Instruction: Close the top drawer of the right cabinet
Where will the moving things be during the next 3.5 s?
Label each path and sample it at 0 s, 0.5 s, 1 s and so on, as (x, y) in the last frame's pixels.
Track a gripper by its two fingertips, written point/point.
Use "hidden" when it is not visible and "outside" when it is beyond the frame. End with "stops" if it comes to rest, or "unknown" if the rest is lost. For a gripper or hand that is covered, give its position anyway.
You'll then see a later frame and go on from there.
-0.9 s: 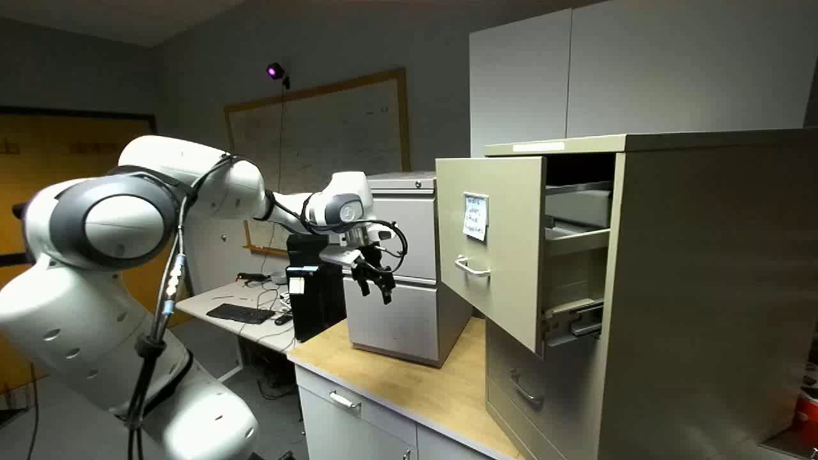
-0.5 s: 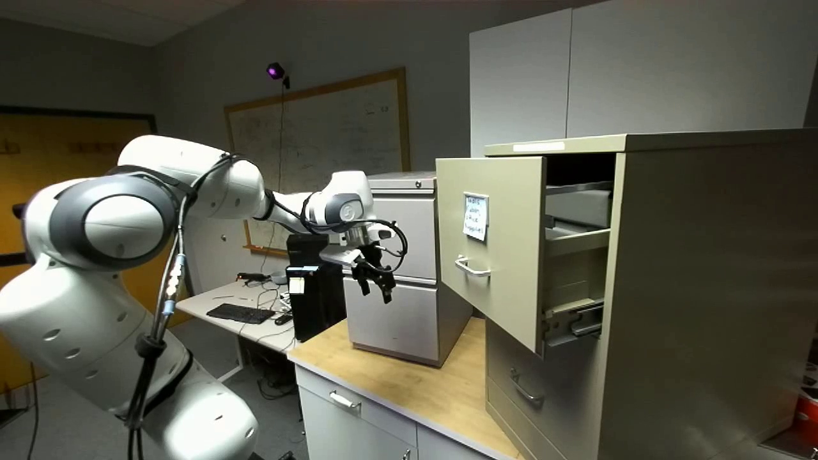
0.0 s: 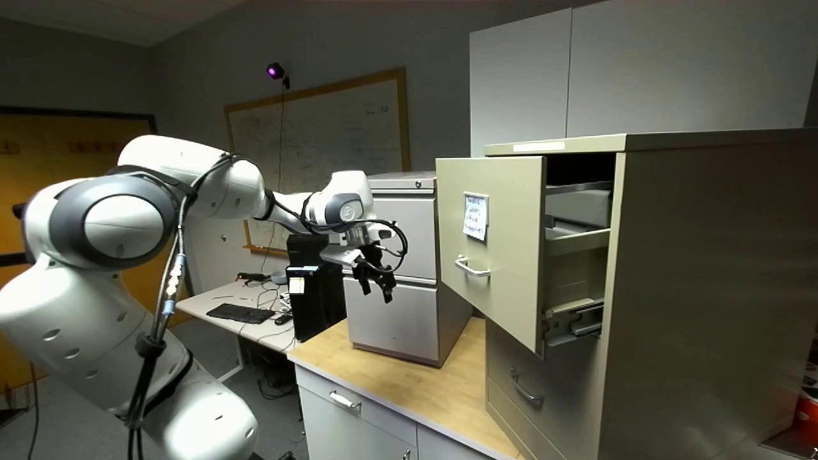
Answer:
beige metal drawer: (516, 249) (516, 249) (516, 249) (516, 249) (522, 247) (531, 243) (543, 240) (550, 238)
gripper: (389, 301)/(369, 293) (411, 287)/(396, 280) (434, 268)/(430, 265) (443, 245)/(443, 244) (453, 234)/(452, 234) (466, 232)/(466, 232) (485, 230)/(485, 230) (501, 230)/(501, 230)

